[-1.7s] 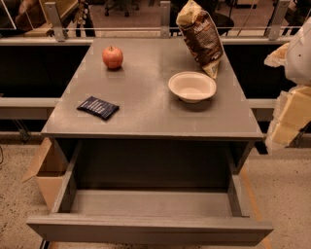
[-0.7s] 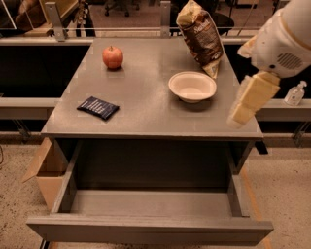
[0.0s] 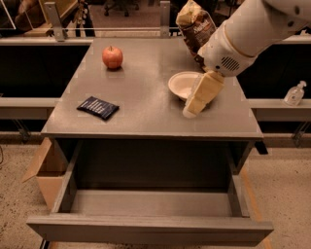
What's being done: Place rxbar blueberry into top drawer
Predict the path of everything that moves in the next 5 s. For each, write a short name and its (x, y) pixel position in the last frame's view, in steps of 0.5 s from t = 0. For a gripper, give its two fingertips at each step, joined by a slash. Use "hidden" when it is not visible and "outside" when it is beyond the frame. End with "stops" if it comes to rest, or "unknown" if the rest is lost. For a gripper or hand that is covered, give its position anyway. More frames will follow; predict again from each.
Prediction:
robot gripper: (188, 115)/(199, 53) (174, 113)/(186, 52) (159, 111)/(171, 55) (141, 109)/(155, 61) (124, 108)/(139, 66) (113, 112)/(129, 72) (103, 117)/(118, 77) (94, 121)/(109, 83) (92, 122)/(106, 87) (90, 120)/(102, 94) (90, 117)/(96, 104)

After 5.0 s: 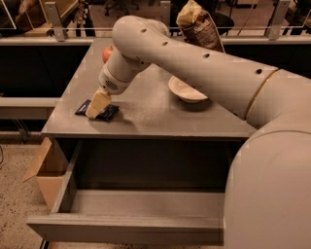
dark blue rxbar blueberry bar: (97, 110) (97, 110) (102, 107) (110, 101) (119, 95) (115, 108) (115, 132) (118, 154) (124, 165) (130, 176) (133, 182)
robot gripper: (90, 117)/(96, 104) (90, 117)/(96, 104) (95, 112)/(101, 100) (103, 102)/(108, 94) (112, 87)/(116, 87) (108, 100)/(112, 99) (107, 125)/(112, 123) (109, 147)/(114, 145) (115, 158)/(120, 156) (122, 170)/(127, 168) (125, 176)/(130, 174)

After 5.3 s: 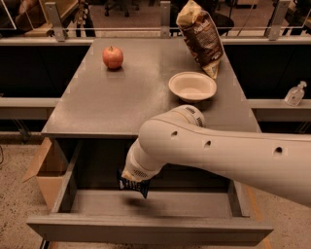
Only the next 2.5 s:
dark blue rxbar blueberry bar: (134, 183) (135, 185) (138, 191) stops
robot gripper: (126, 178)/(131, 175) (125, 180)/(131, 174) (122, 187)/(131, 171) (119, 203)/(133, 161) (128, 207)/(147, 152) (137, 207)/(161, 145)

